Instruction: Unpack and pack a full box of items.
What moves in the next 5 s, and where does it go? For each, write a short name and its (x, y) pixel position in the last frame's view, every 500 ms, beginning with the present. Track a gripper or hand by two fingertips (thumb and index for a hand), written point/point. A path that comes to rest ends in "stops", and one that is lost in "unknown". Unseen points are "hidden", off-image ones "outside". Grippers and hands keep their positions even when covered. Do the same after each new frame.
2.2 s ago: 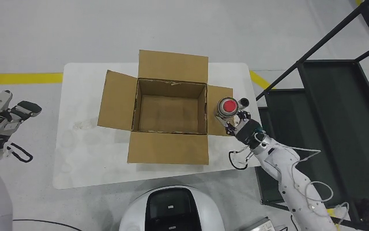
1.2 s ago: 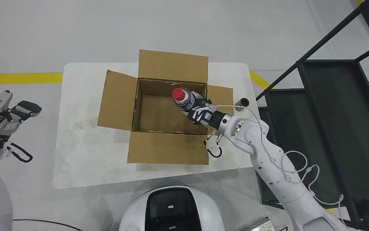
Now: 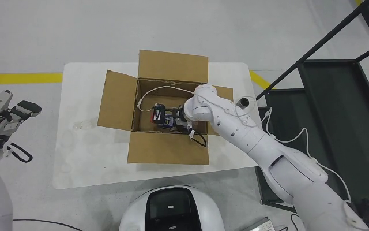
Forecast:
spray can with red cap: (170, 120) (167, 128) stops
round metal flange: hidden hidden (239, 128) (239, 128) (239, 128) (239, 128) (239, 128) (239, 128) (242, 126) (246, 108) (210, 104)
robot's right gripper: (172, 134)/(174, 112) (168, 124)/(174, 92) (206, 122)/(224, 93) (208, 123)/(227, 94) (233, 121)/(256, 104) (230, 131)/(251, 117) (228, 134)/(248, 122) (228, 132)/(243, 123) (237, 127)/(243, 123) (242, 109)/(249, 104) (202, 106)/(207, 98)

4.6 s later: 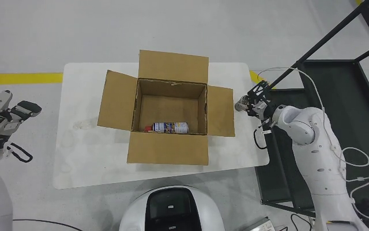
round metal flange: (247, 104) (201, 104) (197, 104) (187, 108) (181, 112) (180, 115) stops
robot's right gripper: (238, 105)/(244, 99) (196, 108)/(200, 100) (190, 110)/(194, 101) (183, 111)/(186, 102) (178, 117)/(180, 109) (175, 120)/(180, 103) (178, 115)/(186, 89) (216, 110)/(235, 86) (218, 110)/(237, 86) (238, 102)/(261, 93) (231, 108)/(252, 100)

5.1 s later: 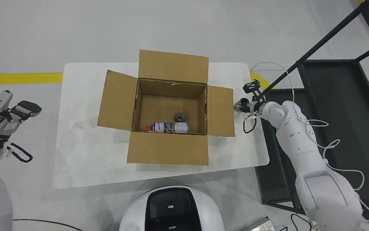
dark metal cylinder: (242, 105) (240, 105) (241, 96) (234, 78) (196, 92) (189, 95) (171, 105) (164, 108) (165, 110) (168, 112) (169, 114)
robot's left gripper: (36, 101)/(5, 92) (36, 101)/(5, 92) (36, 101)/(6, 92) (36, 101)/(6, 92) (36, 101)/(5, 92) (36, 101)/(6, 92) (36, 101)/(5, 92) (36, 101)/(6, 92) (36, 101)/(5, 92) (46, 98)/(20, 88) (83, 104)/(74, 94)
robot's right gripper: (231, 108)/(252, 100) (230, 105)/(245, 100) (236, 96)/(243, 93) (229, 74)/(236, 68) (184, 96)/(189, 88) (183, 98)/(188, 90) (168, 108)/(171, 99) (157, 112)/(160, 104) (156, 113)/(162, 99) (156, 109)/(164, 84) (171, 104)/(179, 84)

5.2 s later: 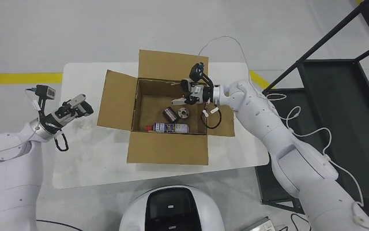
robot's left gripper: (92, 104)/(83, 96) (94, 101)/(84, 92) (105, 98)/(99, 89) (124, 86)/(117, 76) (150, 94)/(150, 84) (145, 95)/(147, 87) (105, 76)/(93, 65) (81, 89)/(67, 82) (100, 88)/(92, 81) (113, 67)/(117, 63) (113, 66)/(117, 62)
robot's right gripper: (173, 104)/(180, 84) (173, 104)/(180, 84) (184, 95)/(188, 81) (236, 88)/(234, 87) (248, 95)/(249, 103) (233, 96)/(229, 105) (219, 91)/(210, 97) (189, 105)/(193, 105) (205, 93)/(202, 96) (227, 105)/(224, 113) (226, 107)/(222, 116)

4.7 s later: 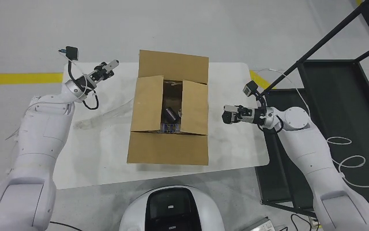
dark metal cylinder: (170, 115) (170, 115) (170, 115) (170, 115) (170, 115) (170, 115) (170, 115) (170, 112) (172, 106) (172, 103) (172, 102)
cardboard box: (170, 107) (170, 107) (170, 107) (170, 107) (170, 107) (170, 107) (170, 107) (170, 100) (170, 92) (169, 90) (168, 88)
robot's left gripper: (113, 66)/(117, 62) (113, 66)/(117, 62) (114, 58)/(122, 52) (116, 55)/(125, 47) (116, 55)/(125, 47) (115, 56)/(125, 48) (104, 56)/(115, 49) (107, 60)/(118, 53) (114, 66)/(125, 57) (114, 62)/(127, 53) (117, 63)/(130, 55)
robot's right gripper: (225, 107)/(221, 116) (225, 107)/(222, 116) (217, 132)/(218, 145) (204, 145)/(206, 157) (204, 145)/(206, 157) (204, 144)/(206, 156) (201, 148)/(204, 161) (201, 124)/(193, 142) (198, 110)/(195, 122) (202, 96)/(200, 106) (193, 94)/(193, 102)

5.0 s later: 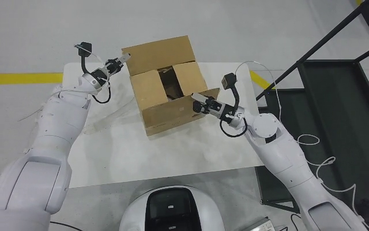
robot's left gripper: (117, 63)/(130, 55) (116, 64)/(128, 58) (116, 64)/(128, 59) (117, 64)/(128, 59) (116, 65)/(128, 60) (107, 71)/(118, 69) stops
robot's right gripper: (193, 94)/(193, 102) (185, 87)/(193, 96) (182, 88)/(189, 98) (215, 97)/(212, 98) (217, 101)/(212, 101) (213, 98)/(213, 85) (205, 97)/(209, 83) (206, 97)/(214, 82) (199, 100)/(206, 86) (202, 96)/(202, 95) (207, 100)/(207, 99)

